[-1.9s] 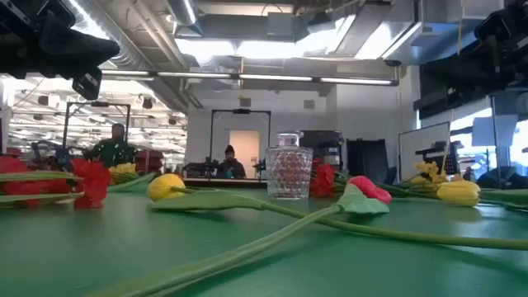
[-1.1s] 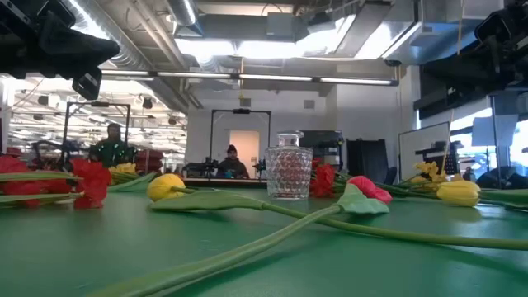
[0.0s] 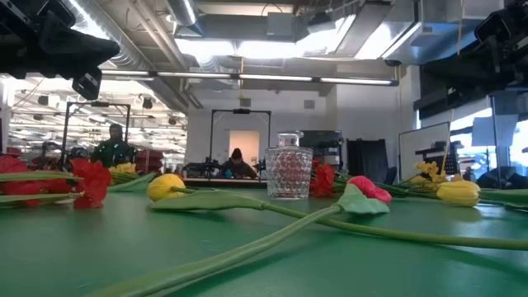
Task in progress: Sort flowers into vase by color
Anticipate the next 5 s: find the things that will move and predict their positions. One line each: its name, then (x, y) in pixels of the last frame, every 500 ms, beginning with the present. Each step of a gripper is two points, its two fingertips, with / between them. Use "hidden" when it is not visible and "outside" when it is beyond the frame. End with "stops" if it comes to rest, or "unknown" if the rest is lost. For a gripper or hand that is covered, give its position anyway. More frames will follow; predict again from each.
robot's right gripper: (425, 72)/(425, 72) (425, 72)/(425, 72) (425, 72)/(425, 72) (425, 72)/(425, 72) (425, 72)/(425, 72) (425, 72)/(425, 72) (426, 70)/(425, 70) (430, 10)/(430, 10) (414, 48)/(414, 49) (399, 90)/(399, 98) (393, 159)/(395, 158)

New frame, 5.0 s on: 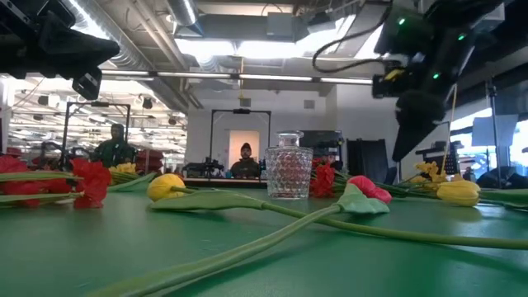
small red flower bunch: (340, 182) (340, 182) (340, 182) (341, 182) (341, 172) (337, 108) (322, 72) (307, 35) (302, 15) (306, 18) (301, 23)
robot's right gripper: (393, 159)/(395, 158) (382, 183)/(386, 183) (384, 191)/(387, 190) (386, 191)/(387, 191) (384, 183)/(384, 183) (361, 115)/(361, 115) (334, 35)/(334, 35) outside outside (311, 12)/(311, 12) (300, 34)/(300, 34)

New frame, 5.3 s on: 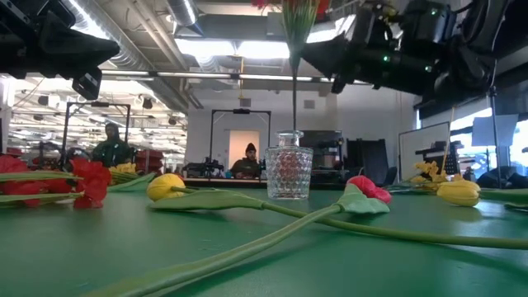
small red flower bunch: (298, 28) (288, 57) (286, 74) stops
red tulip: (282, 235) (282, 235) (282, 235) (282, 235) (282, 235) (282, 235) (282, 235) (282, 235) (267, 235) (252, 218) (266, 133)
robot's right gripper: (296, 52)/(296, 52) (292, 66)/(292, 71) (289, 87)/(291, 103) (313, 85)/(312, 102) (369, 71)/(358, 103) (419, 7)/(399, 61) (409, 65)/(411, 114) (349, 164)/(386, 199) (335, 209)/(371, 229) (351, 221)/(355, 223) (307, 103)/(308, 103)

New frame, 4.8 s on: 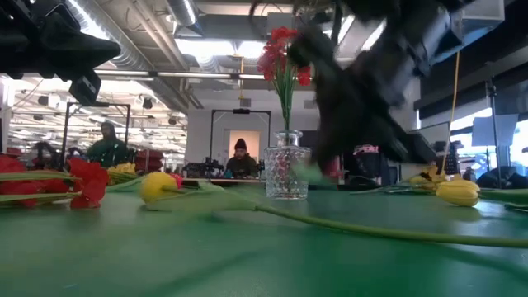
red tulip: (248, 191) (294, 45) (299, 40) (305, 36) (302, 35) (292, 52) (282, 69) (273, 74) stops
robot's left gripper: (117, 51)/(116, 49) (117, 51)/(116, 49) (118, 49)/(117, 47) (118, 44)/(117, 43) (118, 44)/(117, 42) (118, 44)/(117, 42) (119, 54)/(118, 50) (122, 63)/(120, 51) (61, 124)/(63, 113) (76, 151)/(81, 150) (114, 174)/(120, 174)
robot's right gripper: (312, 158)/(312, 158) (313, 40)/(313, 40) outside (316, 11)/(316, 11) (312, 8)/(312, 8) (298, 51)/(298, 51) (293, 46)/(298, 50) (308, 34)/(312, 48) (330, 19)/(331, 39) stops

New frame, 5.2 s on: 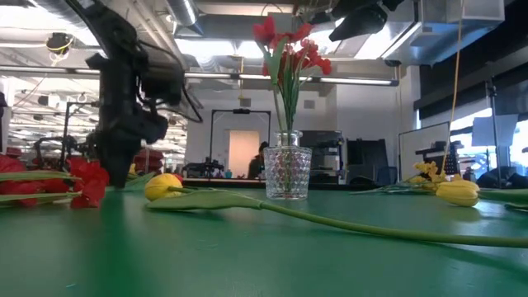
red tulip: (134, 183) (133, 181) (137, 149) hidden hidden (274, 23) (279, 37) (287, 46) (298, 42) (304, 40) (304, 40)
robot's left gripper: (114, 187)/(120, 188) (114, 192)/(116, 193) (145, 97)/(146, 97) outside outside (277, 19)/(277, 19) (286, 51)/(287, 49) (277, 75)/(284, 66) (239, 49)/(247, 36) (88, 54)/(91, 23) outside
robot's right gripper: (334, 16)/(333, 40) (335, 16)/(333, 40) outside/(362, 0) outside outside outside outside outside outside outside outside/(360, 1)

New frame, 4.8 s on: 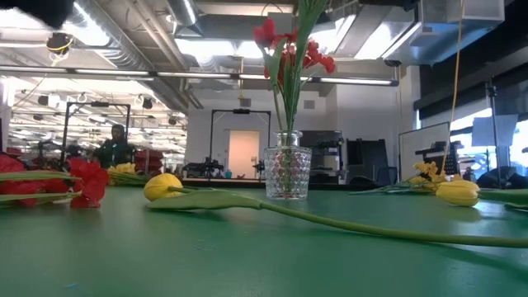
large red flower bunch: (51, 183) (51, 183) (51, 183) (62, 176) (113, 141) (193, 77) (274, 12) (271, 15) (273, 17) (277, 24) (280, 31)
robot's left gripper: outside outside outside outside (69, 112)/(69, 112) outside outside (275, 28)/(275, 27) (272, 24)/(272, 24) (283, 35)/(283, 34) (284, 60)/(284, 60)
robot's right gripper: outside/(360, 1) outside/(360, 1) outside outside/(363, 6) outside/(366, 12) outside/(369, 18) stops

